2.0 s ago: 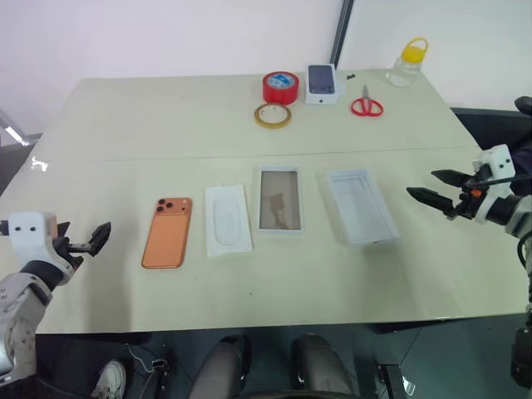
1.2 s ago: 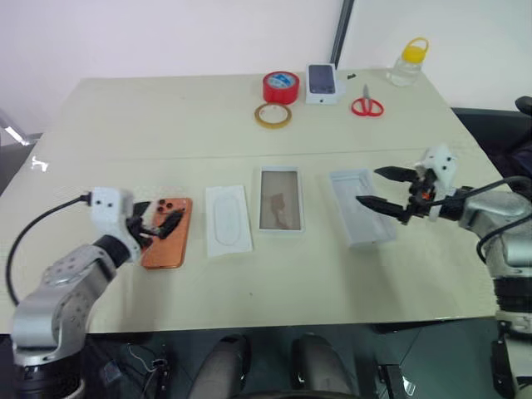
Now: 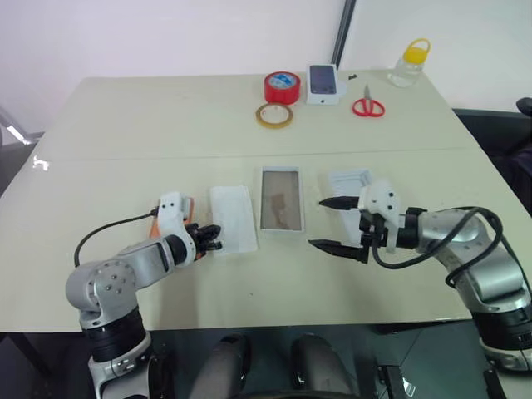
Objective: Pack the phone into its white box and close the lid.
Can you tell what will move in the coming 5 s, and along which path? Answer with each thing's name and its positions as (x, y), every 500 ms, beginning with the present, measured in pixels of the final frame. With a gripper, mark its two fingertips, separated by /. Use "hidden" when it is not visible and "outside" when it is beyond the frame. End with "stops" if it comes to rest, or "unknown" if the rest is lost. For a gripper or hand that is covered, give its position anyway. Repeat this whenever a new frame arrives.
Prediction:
white insert tray: (234, 219) (218, 201) (213, 201) (205, 185) (232, 185) (250, 199) (255, 209) (258, 215) (258, 215) (259, 216) (261, 225)
white box base with brown interior: (280, 201) (280, 201) (280, 203) (260, 219) (261, 219) (261, 219) (261, 219) (261, 219) (261, 219) (259, 220) (261, 227)
left gripper: (221, 228)/(219, 231) (205, 207)/(204, 215) (199, 208)/(199, 216) (192, 193)/(191, 202) (219, 192)/(218, 202) (235, 199)/(233, 209) (238, 201)/(235, 209) (223, 213)/(218, 216) (205, 245)/(188, 231) (202, 248)/(182, 231) (192, 236)/(170, 223)
right gripper: (308, 241)/(318, 203) (286, 255)/(290, 216) (278, 237)/(280, 231) (262, 256)/(264, 250) (278, 236)/(279, 198) (283, 221)/(288, 191) (282, 208)/(287, 189) (274, 192)/(276, 189) (256, 198)/(256, 194) (253, 229)/(255, 225) (244, 228)/(245, 225)

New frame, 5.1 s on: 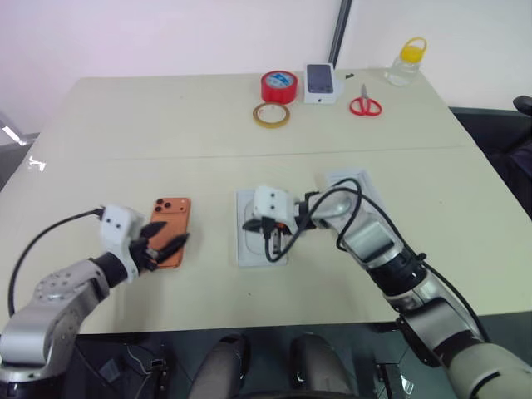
orange phone: (168, 232) (168, 232) (173, 232) (193, 231) (193, 230) (193, 222) (195, 207) (208, 199) (259, 216) (262, 225) (261, 226)
left gripper: (190, 234)/(167, 222) (171, 223)/(139, 226) (185, 229)/(155, 234) (205, 232)/(178, 238) (207, 234)/(192, 239) (205, 228)/(199, 233) (203, 215)/(197, 221) (213, 208)/(209, 215) (263, 223)/(258, 231) (265, 233)/(260, 239) (266, 233)/(261, 240)
right gripper: (242, 228)/(244, 224) (219, 222)/(220, 220) (201, 239)/(201, 236) (205, 242)/(205, 239) (205, 242)/(206, 238) (213, 232)/(214, 228) (226, 216)/(226, 212) (247, 200)/(248, 197) (296, 192)/(298, 189) (298, 197)/(300, 194) (298, 199)/(300, 196)

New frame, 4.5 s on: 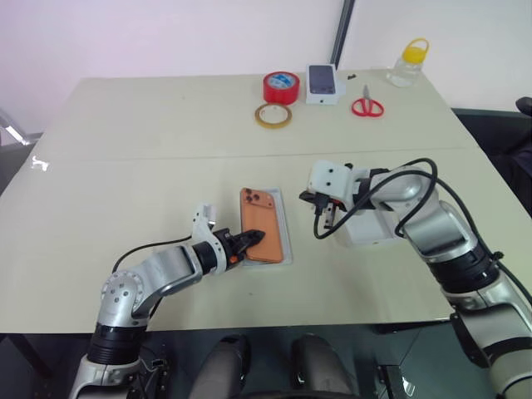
orange phone: (262, 225) (261, 226) (260, 227) (260, 228) (260, 228) (273, 227) (294, 226) (316, 225) stops
white insert tray: (264, 227) (263, 227) (262, 227) (262, 227) (262, 227) (274, 227) (296, 226) (317, 225) stops
white box base with brown interior: (265, 229) (264, 229) (262, 229) (262, 229) (262, 229) (274, 228) (296, 228) (317, 227) stops
white box lid with orange phone print: (362, 207) (362, 207) (362, 207) (362, 207) (362, 207) (365, 207) (369, 207) (373, 208) stops
left gripper: (265, 233)/(260, 239) (266, 233)/(261, 240) (266, 233)/(261, 240) (251, 228)/(247, 235) (216, 224)/(211, 229) (232, 228)/(227, 232) (263, 231)/(259, 235) (294, 235)/(290, 239) (299, 233)/(296, 236) (293, 233)/(289, 237) (271, 232)/(269, 235)
right gripper: (298, 197)/(300, 194) (298, 199)/(300, 196) (298, 201)/(299, 198) (297, 206)/(298, 202) (294, 214)/(296, 211) (304, 222)/(305, 219) (321, 226)/(322, 223) (338, 230)/(339, 226) (342, 230)/(343, 227) (345, 227)/(349, 220) (345, 214)/(365, 196)

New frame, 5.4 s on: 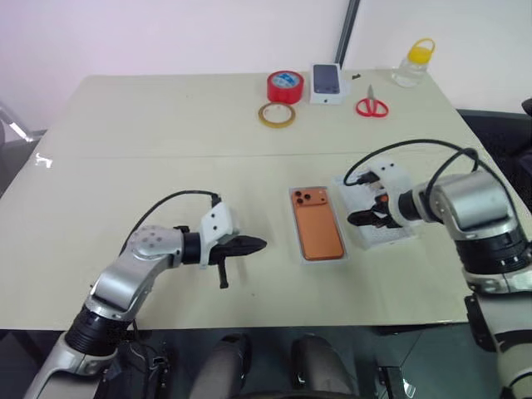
white box lid with orange phone print: (373, 209) (376, 190) (262, 170) (265, 213) (295, 219) (301, 220) (306, 221) (314, 220) stops
left gripper: (267, 243)/(264, 246) (265, 236)/(263, 239) (224, 193)/(221, 197) (248, 199)/(245, 204) (286, 209)/(283, 213) (265, 199)/(263, 202) (280, 231)/(278, 234) (290, 231)/(288, 234) (292, 229)/(289, 232) (294, 226)/(291, 230) (296, 219)/(294, 222)
right gripper: (347, 219)/(371, 206) (355, 202)/(356, 196) (256, 180)/(260, 176) (258, 204)/(261, 200) (315, 190)/(318, 187) (343, 193)/(345, 190) (330, 221)/(332, 218) (338, 219)/(340, 216) (340, 222)/(342, 218) (342, 224)/(344, 220) (342, 230)/(344, 226)

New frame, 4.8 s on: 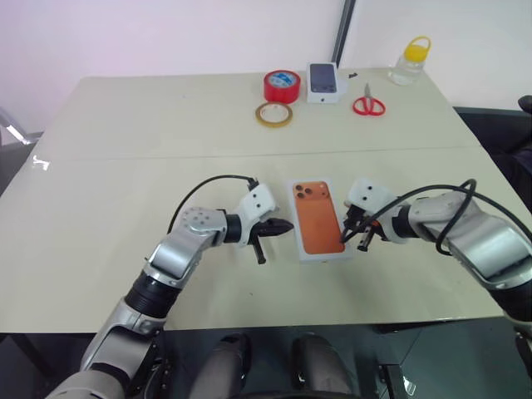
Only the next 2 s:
left gripper: (294, 225)/(292, 229) (300, 209)/(297, 212) (299, 207)/(296, 211) (246, 196)/(243, 199) (195, 189)/(193, 193)
right gripper: (343, 224)/(345, 221) (341, 237)/(343, 234) (340, 237)/(342, 234) (361, 195)/(363, 192) (375, 170)/(377, 167)

